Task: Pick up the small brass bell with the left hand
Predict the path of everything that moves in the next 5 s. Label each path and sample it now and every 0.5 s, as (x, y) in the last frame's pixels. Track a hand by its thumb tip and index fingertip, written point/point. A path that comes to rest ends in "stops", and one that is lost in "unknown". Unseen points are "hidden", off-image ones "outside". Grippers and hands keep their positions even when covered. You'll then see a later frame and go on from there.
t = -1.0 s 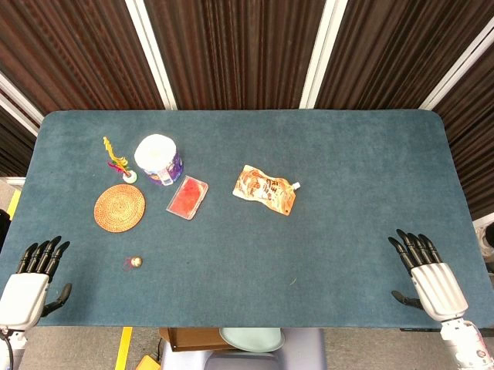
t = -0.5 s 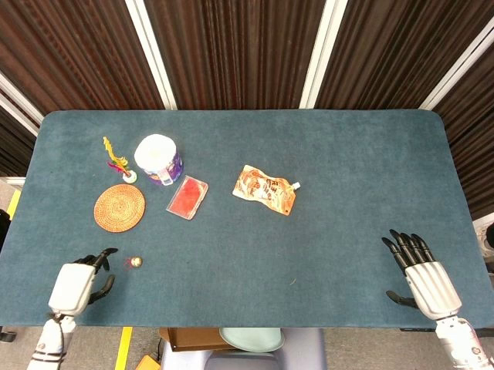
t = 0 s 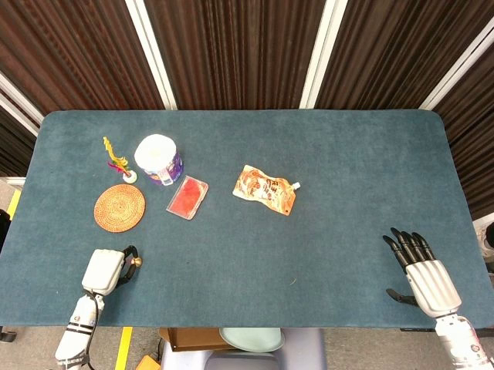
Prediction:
small brass bell: (137, 262) (137, 262) (137, 262) (137, 262) (138, 262) (138, 259) (139, 253) (146, 256) (151, 261) stops
left robot hand: (134, 265)/(136, 257) (134, 263)/(135, 257) (134, 262)/(135, 258) (134, 262)/(135, 258) (134, 261)/(135, 258) (135, 260)/(135, 256) (138, 255)/(137, 252) (144, 258)/(143, 254) (147, 262)/(150, 252) (120, 272)/(123, 247) (76, 286)/(73, 244)

